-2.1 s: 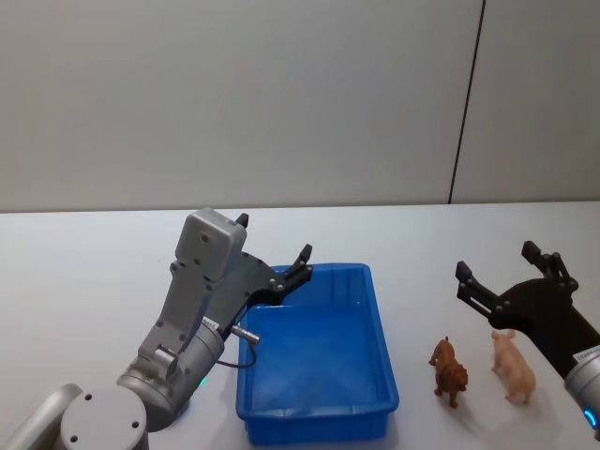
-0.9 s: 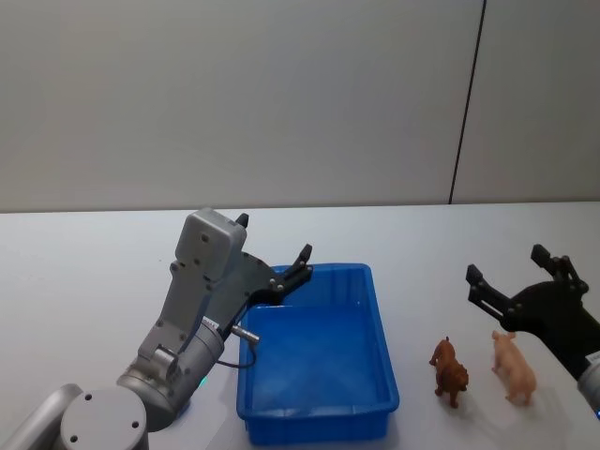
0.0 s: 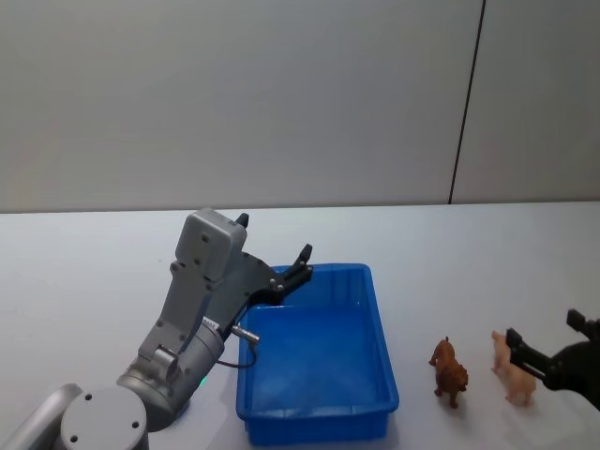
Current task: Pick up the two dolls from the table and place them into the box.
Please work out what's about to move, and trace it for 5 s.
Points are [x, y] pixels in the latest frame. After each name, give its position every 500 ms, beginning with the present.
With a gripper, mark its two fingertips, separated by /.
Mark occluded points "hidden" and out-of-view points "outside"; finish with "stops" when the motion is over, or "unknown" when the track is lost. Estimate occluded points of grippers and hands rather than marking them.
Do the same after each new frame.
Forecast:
pink toy pig: [513, 367] [513, 367] [513, 367] [510, 365] [511, 354] [502, 315] [453, 286] [384, 271] [283, 363] [290, 368] [290, 368]
robot's right gripper: [509, 337]/[567, 317] [507, 372]/[561, 355] [490, 382]/[542, 366] [485, 385]/[523, 373] [500, 375]/[519, 369] [496, 333]/[516, 325] [450, 300]/[469, 288] [376, 295]/[393, 282] [328, 308]/[359, 283] [350, 312]/[393, 279] [392, 332]/[439, 302]

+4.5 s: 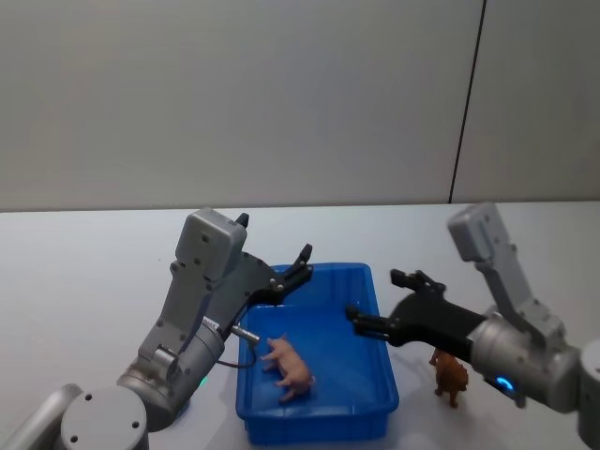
brown toy lion: [449, 371] [449, 371] [449, 371] [449, 371] [449, 371] [448, 351] [427, 311] [380, 276] [338, 298] [296, 319] [288, 323]
robot's right gripper: [350, 312]/[393, 279] [392, 332]/[439, 302] [412, 358]/[461, 331] [422, 382]/[470, 358] [437, 388]/[470, 372] [452, 373]/[469, 364] [436, 322]/[454, 311] [379, 290]/[396, 278] [340, 300]/[375, 274] [376, 300]/[421, 266] [422, 321]/[469, 288]

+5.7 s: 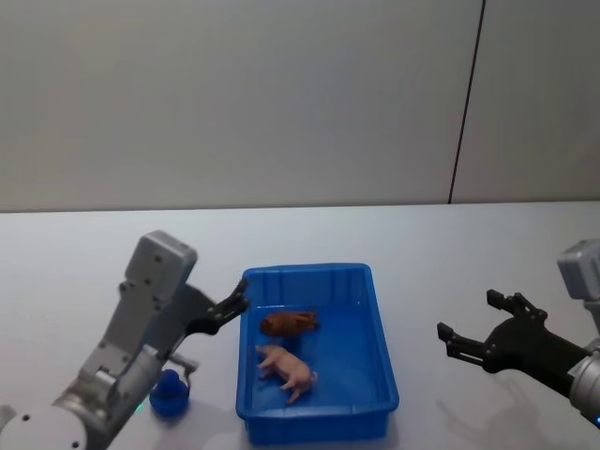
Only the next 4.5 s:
round blue toy: [170, 394] [170, 394] [170, 394] [170, 394] [170, 394] [170, 394] [172, 394] [179, 368] [214, 324] [258, 352]
robot's left gripper: [186, 267]/[242, 297] [153, 301]/[208, 329] [144, 336]/[197, 362] [137, 363]/[190, 388] [141, 382]/[193, 406] [148, 389]/[199, 413] [160, 395]/[193, 410] [167, 382]/[192, 394] [205, 324]/[225, 337] [275, 282]/[312, 314]

